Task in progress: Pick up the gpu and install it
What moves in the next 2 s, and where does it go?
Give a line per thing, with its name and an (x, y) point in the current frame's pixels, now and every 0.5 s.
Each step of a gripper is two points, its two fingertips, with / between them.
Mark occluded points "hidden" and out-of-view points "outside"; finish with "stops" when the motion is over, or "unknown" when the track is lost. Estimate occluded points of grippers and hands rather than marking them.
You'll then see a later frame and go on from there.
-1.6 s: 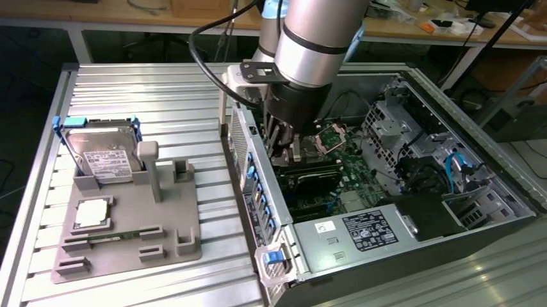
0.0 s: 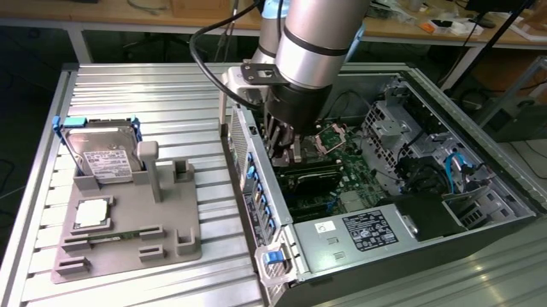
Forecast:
gripper: (270, 169)/(270, 169) (270, 170)/(270, 171) (269, 172)/(269, 172) (279, 162)/(279, 162) (291, 158)/(291, 159)

